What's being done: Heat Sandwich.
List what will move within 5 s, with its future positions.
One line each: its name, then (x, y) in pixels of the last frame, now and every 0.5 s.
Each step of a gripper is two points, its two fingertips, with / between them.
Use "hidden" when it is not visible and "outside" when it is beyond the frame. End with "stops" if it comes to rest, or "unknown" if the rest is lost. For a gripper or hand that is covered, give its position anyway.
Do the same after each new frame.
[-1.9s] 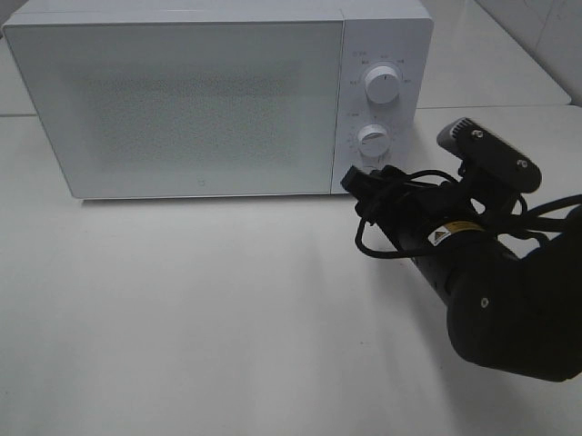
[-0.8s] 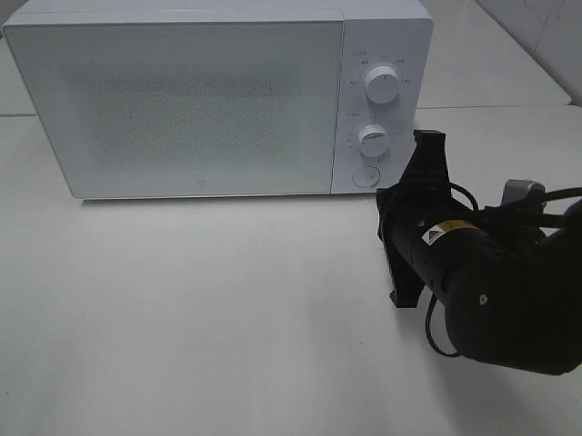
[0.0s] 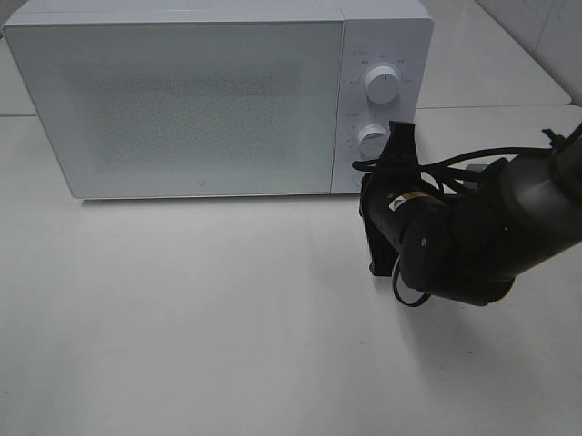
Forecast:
white microwave door: (186, 109) (186, 109) (186, 109) (186, 109) (186, 109) (162, 160) (122, 189) (98, 207) stops
right gripper: (372, 180)/(371, 189) (368, 175)/(367, 183) (368, 174)/(367, 182) (367, 173)/(366, 181) (366, 173)/(365, 180) (365, 172)/(364, 179) (365, 172)/(364, 180) (366, 175)/(365, 182) (367, 180)/(366, 187) (352, 186)/(354, 193) (333, 181)/(358, 221)

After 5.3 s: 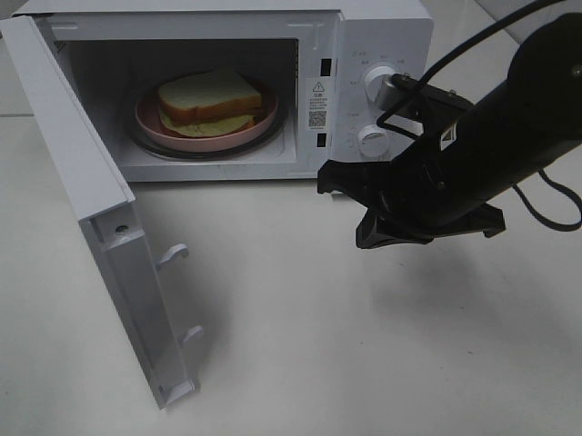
right gripper: (322, 177)/(360, 238) (382, 213)/(391, 254) (402, 268)/(432, 263) (378, 227)/(397, 246) (354, 187)/(361, 228) (323, 150)/(322, 208) (272, 133)/(274, 189) (240, 125)/(241, 181) (217, 121)/(218, 175) (199, 117)/(198, 168) (206, 129)/(207, 161)

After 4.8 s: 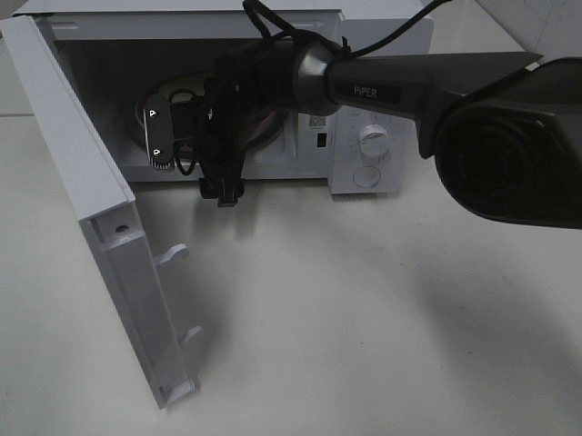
pink plate with sandwich: (206, 112) (206, 112) (207, 117) (210, 129) (213, 140) (222, 152) (241, 163) (273, 174) (314, 185) (373, 193) (461, 196)
right gripper: (206, 125)/(206, 168) (207, 134)/(208, 152) (216, 142)/(217, 154) (228, 151)/(230, 163) (242, 162)/(244, 173) (261, 172)/(263, 184) (286, 184)/(287, 196) (323, 202)/(322, 217) (367, 224)/(363, 245) (420, 245)/(419, 269) (489, 261)/(497, 288)

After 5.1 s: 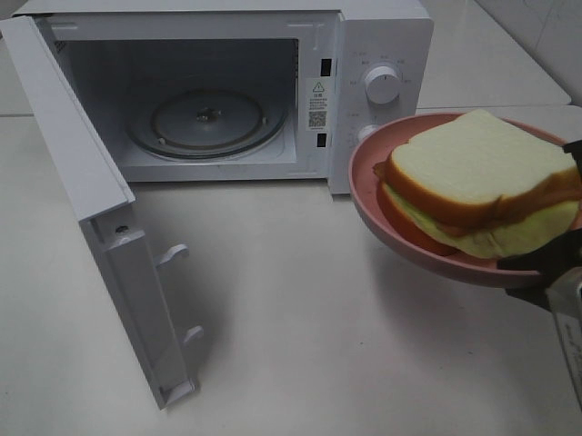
pink plate with sandwich: (473, 196) (541, 184) (579, 175) (580, 182) hidden hidden hidden hidden hidden (578, 291) (578, 291)
right gripper: (498, 263)/(507, 291) outside outside outside outside (575, 272)/(571, 309) (562, 280)/(557, 306) (551, 286)/(544, 304) (551, 285)/(541, 309) (553, 280)/(520, 337) (555, 269)/(508, 328)

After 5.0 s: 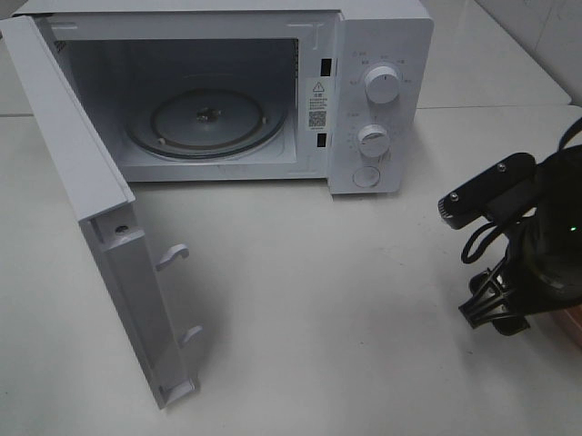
right gripper: (555, 268)/(507, 327) (578, 291)/(553, 343) outside outside outside outside outside outside outside outside outside

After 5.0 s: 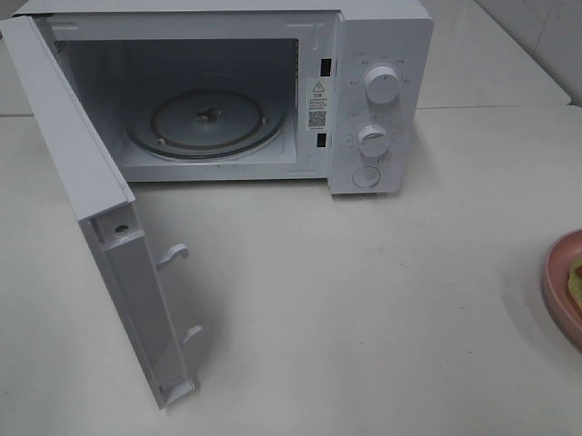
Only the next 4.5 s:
white microwave door: (98, 207) (98, 207) (98, 207) (98, 207) (98, 207) (106, 201) (143, 173) (171, 144) (185, 114) (186, 110)
left gripper: outside outside outside outside outside (28, 145)/(37, 149) (94, 140)/(103, 144) (153, 126)/(162, 129) (200, 95)/(210, 97) (232, 90)/(242, 92)

